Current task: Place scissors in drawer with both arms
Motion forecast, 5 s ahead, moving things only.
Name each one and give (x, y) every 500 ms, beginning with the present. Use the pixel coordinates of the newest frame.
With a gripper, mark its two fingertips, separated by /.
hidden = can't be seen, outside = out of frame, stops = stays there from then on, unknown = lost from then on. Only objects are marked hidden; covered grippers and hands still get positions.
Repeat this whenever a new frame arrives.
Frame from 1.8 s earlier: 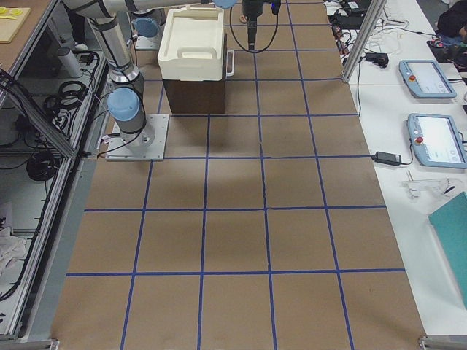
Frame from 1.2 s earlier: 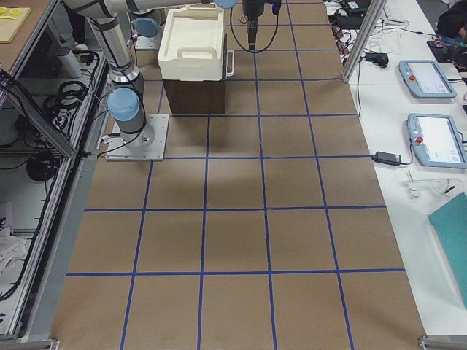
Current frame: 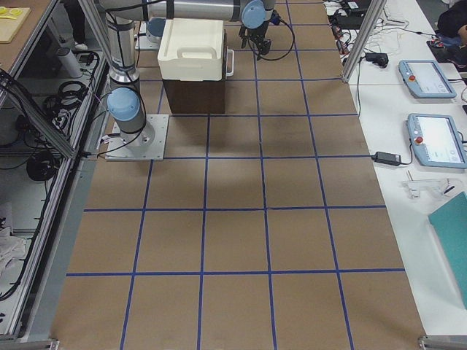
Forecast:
wooden drawer with white handle: (207, 65) (207, 65) (207, 65) (207, 65) (207, 65) (207, 65) (211, 65) (218, 66) (226, 66) (233, 67) (237, 67)
right gripper: (258, 59)/(243, 47) (254, 56)/(237, 46) (253, 59)/(235, 52) (252, 63)/(234, 58) (249, 65)/(233, 60) (246, 68)/(231, 62) (247, 70)/(234, 64) (254, 70)/(242, 65) (261, 71)/(249, 66) (267, 72)/(256, 68) (272, 72)/(261, 69)

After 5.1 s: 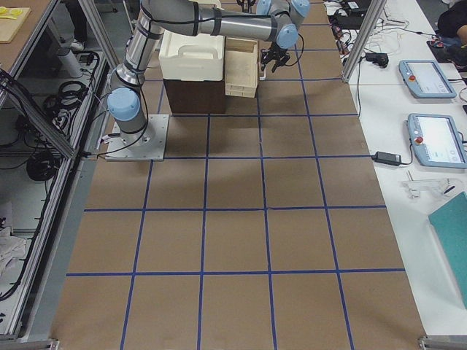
right gripper: (273, 72)/(263, 69) (277, 69)/(266, 67) (280, 66)/(268, 64) (284, 64)/(271, 62) (283, 51)/(265, 48) (267, 49)/(250, 41) (259, 51)/(247, 42) (254, 55)/(248, 47) (250, 58)/(249, 51) stops
left gripper: (244, 13)/(248, 13) outside outside outside outside outside outside outside (236, 62)/(241, 62) (233, 64)/(244, 63) (232, 59)/(245, 58)

